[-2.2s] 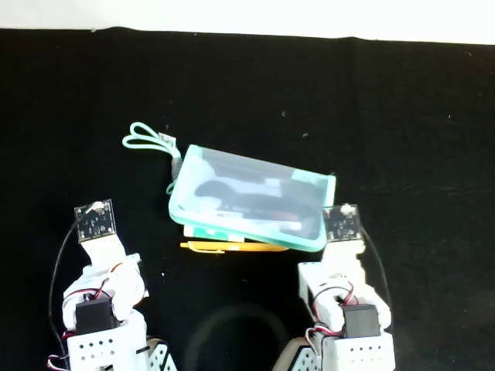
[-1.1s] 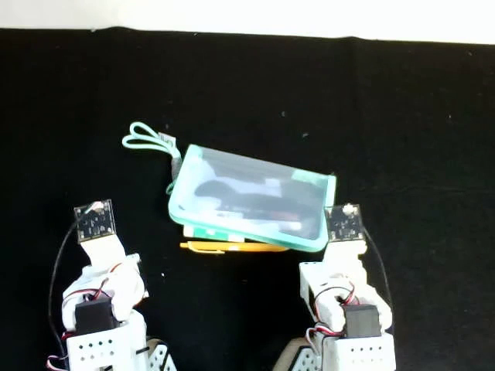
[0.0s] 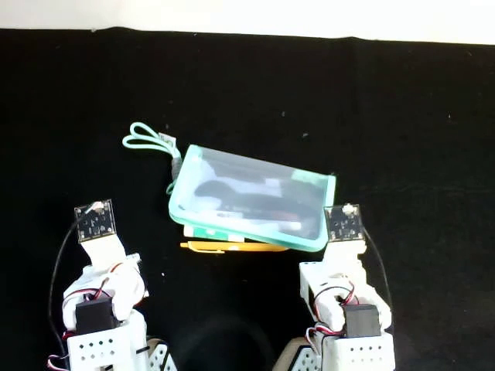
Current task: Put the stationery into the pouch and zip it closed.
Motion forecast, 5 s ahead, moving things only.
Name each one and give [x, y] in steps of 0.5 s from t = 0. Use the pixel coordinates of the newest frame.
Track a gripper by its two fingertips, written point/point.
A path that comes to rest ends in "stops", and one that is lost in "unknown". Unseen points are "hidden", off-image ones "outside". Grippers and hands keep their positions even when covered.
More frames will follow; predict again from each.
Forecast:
translucent pouch with mint trim: [253, 198] [259, 188] stops
left gripper: [125, 272]/[134, 271] [114, 236]/[126, 233] [101, 207]/[122, 205] [106, 210]/[152, 212] [95, 204]/[145, 200] [92, 206]/[142, 200] [69, 211]/[119, 201] [62, 208]/[113, 199] [66, 211]/[117, 205] [72, 218]/[122, 214] [78, 226]/[127, 222]
right gripper: [318, 267]/[327, 267] [310, 223]/[320, 223] [307, 224]/[317, 223] [302, 236]/[312, 234] [312, 232]/[322, 230] [318, 208]/[328, 205] [274, 182]/[285, 177] [200, 157]/[211, 148] [160, 154]/[174, 135] stops

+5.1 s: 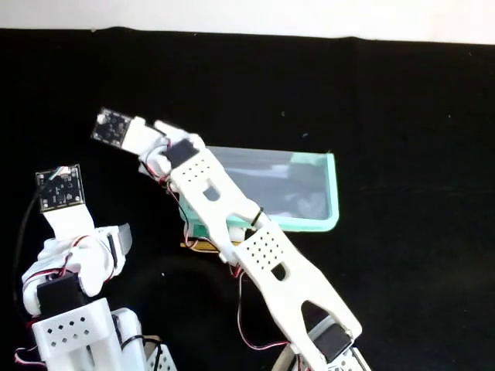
translucent pouch with mint trim: [259, 189] [259, 189] [259, 189] [260, 188] [263, 185] [273, 180] [267, 193] [257, 211] [247, 229] [251, 223] [253, 218]
left gripper: [80, 227]/[128, 223] [80, 227]/[128, 223] [80, 227]/[128, 223] [77, 223]/[127, 218] [72, 213]/[122, 208] [80, 191]/[134, 191] [85, 176]/[144, 180] [88, 164]/[153, 170] [92, 151]/[162, 160] [122, 161]/[189, 181] [163, 156]/[214, 189]
right gripper: [158, 154]/[172, 137] [160, 149]/[168, 141] [166, 134]/[172, 129] [166, 105]/[173, 99] [169, 80]/[177, 73] [181, 66]/[193, 59] [187, 85]/[199, 77] [191, 112]/[202, 103] [195, 139]/[206, 128] [213, 128]/[224, 117] [229, 120]/[241, 110]

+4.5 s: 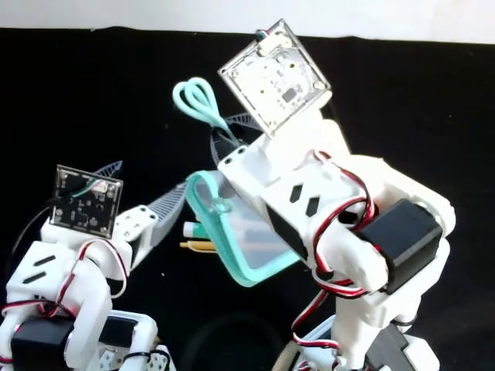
translucent pouch with mint trim: [251, 223] [253, 218] [256, 213] [259, 208] stops
left gripper: [122, 161]/[189, 181] [163, 156]/[214, 189] [160, 156]/[191, 176] [158, 150]/[174, 160] [170, 129]/[195, 144] [184, 125]/[216, 150] [185, 134]/[218, 169] [183, 138]/[211, 169] [188, 140]/[207, 162] [192, 143]/[203, 156] [181, 133]/[199, 147]
right gripper: [213, 128]/[224, 117] [229, 120]/[241, 110] [248, 111]/[261, 101] [265, 103]/[279, 94] [269, 101]/[283, 92] stops

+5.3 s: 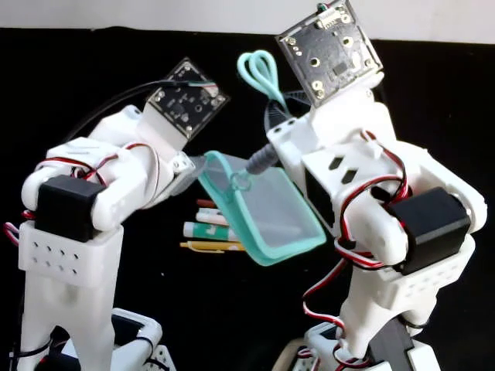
translucent pouch with mint trim: [261, 207] [261, 207] [259, 202] [258, 196] [231, 173] [208, 156] [199, 153] [196, 160] [186, 162] [169, 152] [145, 145]
left gripper: [188, 138]/[207, 157] [199, 149]/[210, 160] [206, 146]/[216, 156] [214, 142]/[222, 152] [194, 134]/[202, 142] [161, 129]/[168, 137] [138, 128]/[145, 136] [126, 129]/[133, 138] [114, 129]/[122, 137] [104, 124]/[112, 133] [78, 127]/[85, 135]
right gripper: [269, 101]/[283, 93] [269, 101]/[283, 93] [269, 101]/[283, 93] [269, 101]/[283, 93] [269, 101]/[283, 93] [306, 93]/[320, 86] [345, 86]/[359, 81] [361, 96]/[376, 92] [354, 143]/[376, 140] [345, 163]/[379, 159] [342, 168]/[374, 163]

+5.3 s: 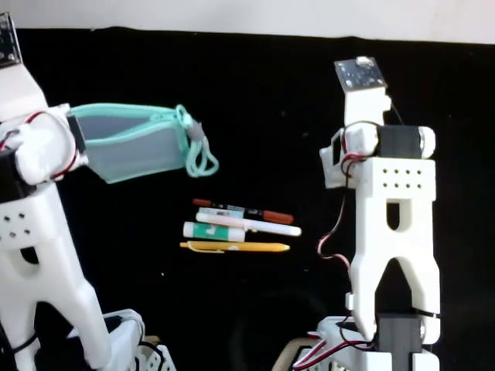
translucent pouch with mint trim: [131, 141] [127, 150] [128, 169] [121, 168] [118, 170] [118, 174] stops
left gripper: [63, 128]/[70, 136] [61, 137]/[69, 144] [81, 145]/[90, 150] [77, 139]/[85, 143] [74, 139]/[83, 142] [72, 144]/[81, 147] [72, 145]/[80, 148] [72, 145]/[80, 148] [72, 145]/[80, 148] [72, 145]/[80, 148] [80, 131]/[90, 133]
right gripper: [340, 172]/[370, 166] [340, 172]/[370, 166] [340, 172]/[370, 166] [336, 172]/[367, 166] [275, 166]/[309, 156] [174, 156]/[215, 138] [123, 158]/[166, 135] [102, 170]/[144, 143] [111, 169]/[148, 144] [120, 162]/[145, 145] [118, 165]/[134, 153]

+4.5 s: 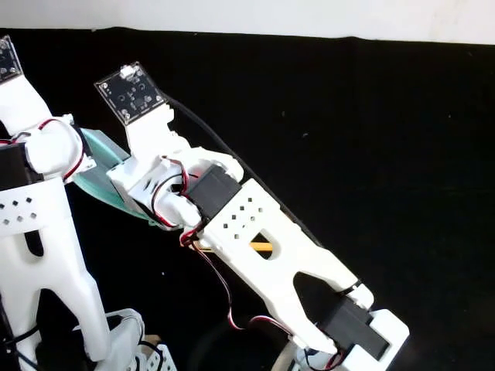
translucent pouch with mint trim: [118, 175] [119, 174] [117, 181] [113, 187] [112, 184] [113, 178] [114, 174] [117, 171] [121, 171] [128, 172] [122, 167]
left gripper: [72, 145]/[80, 148] [80, 131]/[90, 133] [77, 135]/[86, 140] [69, 145]/[77, 152] [62, 147]/[71, 155] [56, 147]/[64, 155] [55, 145]/[64, 153] [58, 143]/[67, 151] [60, 146]/[68, 153] [67, 147]/[76, 152] [61, 148]/[70, 153]
right gripper: [120, 162]/[145, 145] [118, 165]/[134, 153] [116, 173]/[127, 163] [115, 180]/[124, 170] [114, 179]/[123, 169] [113, 177]/[122, 167] [116, 175]/[125, 165] [121, 174]/[131, 164] [128, 181]/[140, 164] [135, 186]/[153, 160] [126, 181]/[153, 145]

